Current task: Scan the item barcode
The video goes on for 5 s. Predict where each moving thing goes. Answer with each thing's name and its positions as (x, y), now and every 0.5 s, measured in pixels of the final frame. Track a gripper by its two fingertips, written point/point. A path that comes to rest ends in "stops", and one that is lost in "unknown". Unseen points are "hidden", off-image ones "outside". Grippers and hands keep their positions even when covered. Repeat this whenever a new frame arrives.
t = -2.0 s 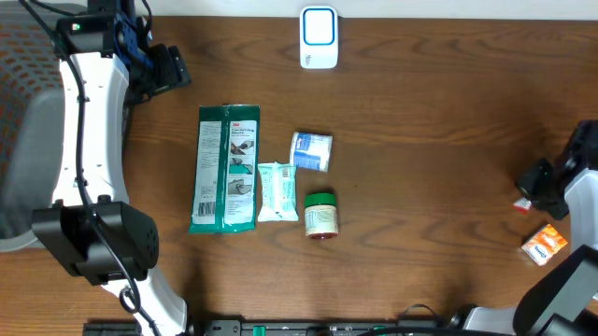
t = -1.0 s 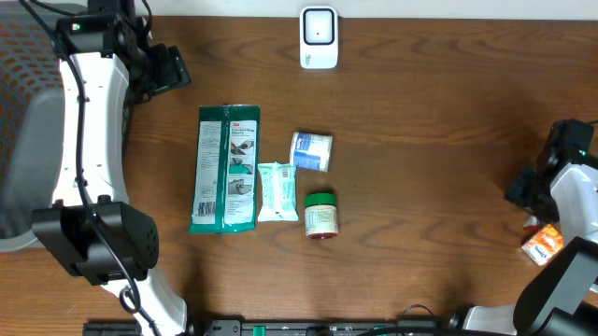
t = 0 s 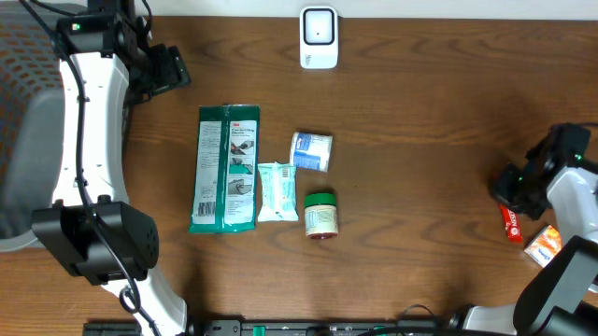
small orange packet: (547, 246) (547, 246) hidden hidden (546, 245) (544, 222) (543, 210) (545, 205) hidden hidden (545, 205)
robot's right gripper: (498, 198)/(498, 198) (506, 204)/(506, 204) (498, 208)/(498, 208) (542, 273)/(542, 273) (561, 275)/(561, 275) (554, 237)/(554, 237) (550, 224)/(550, 224) (520, 208)/(520, 208) (494, 201)/(494, 201) (507, 200)/(507, 200) (461, 167)/(467, 173)

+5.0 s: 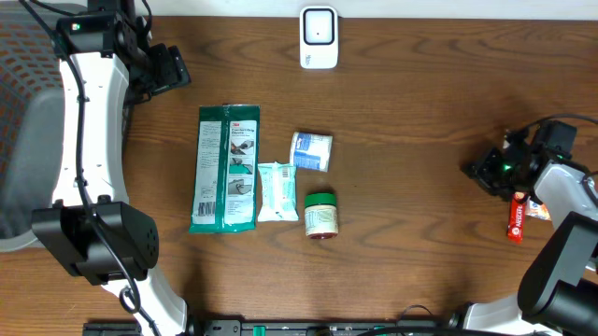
mint green wipes pack: (278, 192) (278, 192) (278, 192) (278, 192) (278, 192) (277, 192) (275, 191) (274, 190) (279, 183) (296, 158) (314, 133)
white tub with blue label: (311, 151) (311, 151) (311, 151) (311, 151) (311, 151) (312, 149) (312, 145) (313, 141) (313, 142) hidden (318, 90)
robot's left gripper: (144, 95)/(183, 79) (144, 95)/(183, 79) (144, 95)/(183, 79) (144, 95)/(183, 79) (144, 95)/(183, 79) (144, 95)/(183, 79) (144, 95)/(183, 79) (144, 95)/(183, 79) (144, 95)/(183, 79) (144, 89)/(182, 72) (199, 89)/(228, 74)
robot's right gripper: (461, 167)/(467, 173) (389, 150)/(410, 157) (302, 175)/(329, 169) (248, 197)/(274, 182) (264, 200)/(280, 193) (276, 196)/(292, 192) (275, 197)/(295, 194) (270, 197)/(288, 194) (290, 196)/(290, 196) (296, 163)/(296, 163) (322, 141)/(322, 141)

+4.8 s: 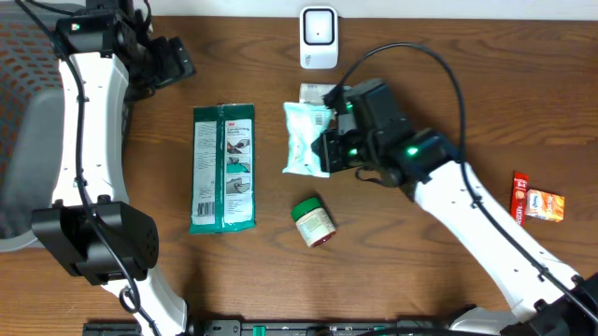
mint green wipes pack: (307, 139) (323, 125) (329, 102) (324, 88) (320, 85) (315, 86) (313, 84) (301, 80) (293, 74) (293, 67) (293, 59)
white tub with blue label: (318, 101) (320, 74) stops
robot's left gripper: (153, 89)/(192, 69) (231, 90)/(252, 80) (258, 96)/(278, 92) (291, 96)/(307, 96) (302, 98)/(318, 100) (303, 98)/(310, 99) (303, 96)/(305, 96) (291, 92)/(293, 93) (278, 89)/(280, 89) (270, 93)/(273, 94) (278, 83)/(281, 85)
robot's right gripper: (315, 146)/(315, 146) (330, 132)/(330, 132) (335, 110)/(335, 110) (329, 98)/(329, 98) (324, 96)/(324, 96) (318, 96)/(319, 96) (310, 96)/(325, 97) (337, 111)/(355, 114) (372, 117)/(394, 122) (434, 140)/(457, 152) (433, 154)/(468, 173)

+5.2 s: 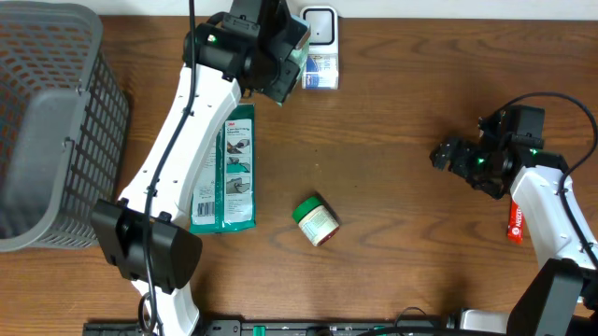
mint green wipes pack: (293, 56) hidden hidden hidden (303, 31) (310, 33) stops
robot's left gripper: (281, 75)/(284, 76) (275, 60)/(278, 62) (294, 26)/(296, 29) (296, 21)/(296, 24) (291, 20)/(291, 23) (294, 26)/(294, 29) stops
robot's right gripper: (433, 155)/(470, 174) (450, 159)/(491, 177) stops

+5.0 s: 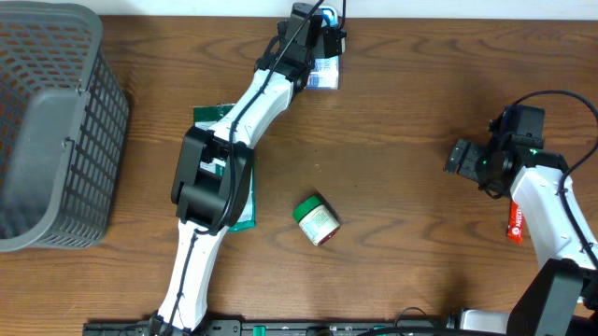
mint green wipes pack: (310, 35) (329, 29) (348, 23) (366, 17) (406, 52) (446, 88) (491, 175) (487, 194) stops
white tub with blue label: (320, 72) (326, 110) (332, 149) (338, 188) (342, 183) (345, 179) (347, 168) stops
robot's left gripper: (296, 26)/(296, 30) (303, 47)/(303, 51) (295, 77)/(295, 80) (355, 33)/(358, 36) (406, 58)/(409, 60) (442, 100)/(445, 101) (486, 163)/(506, 177) (468, 141)/(493, 161) (384, 75)/(416, 86) (278, 98)/(279, 98) (291, 132)/(292, 132)
robot's right gripper: (451, 160)/(492, 177) (451, 160)/(492, 177) (451, 160)/(492, 178) (451, 160)/(492, 177) (451, 139)/(490, 159) (510, 127)/(551, 157) (520, 133)/(564, 164) (513, 140)/(557, 169) (490, 133)/(527, 161) (415, 145)/(450, 163) (361, 160)/(394, 172)

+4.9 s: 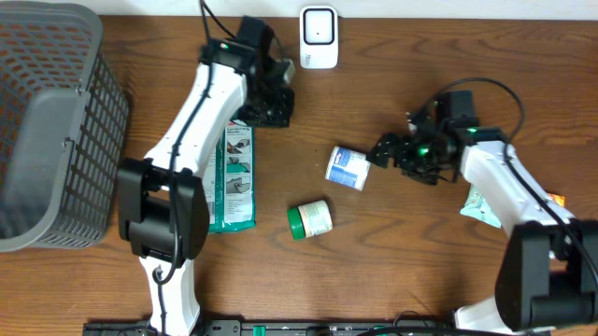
white tub with blue label: (349, 168) (349, 168) (360, 175) (368, 180) (369, 181) (369, 181) (369, 181) (373, 187) (382, 208) (393, 231) (400, 261)
robot's left gripper: (286, 125)/(288, 125) (316, 150)/(317, 150) (340, 167)/(342, 168) (340, 170)/(341, 170) (349, 130)/(351, 130) (350, 166)/(352, 167) (361, 150)/(363, 151) (351, 169)/(352, 170) (341, 183)/(342, 184) (350, 173)/(351, 174) (341, 172)/(342, 173)
robot's right gripper: (367, 157)/(399, 171) (355, 160)/(383, 175) (368, 165)/(394, 182) (375, 172)/(402, 189) (379, 168)/(405, 183) (379, 168)/(405, 184) (379, 168)/(406, 184) (379, 169)/(406, 185) (379, 174)/(406, 192) (385, 201)/(418, 219) (384, 230)/(417, 252)

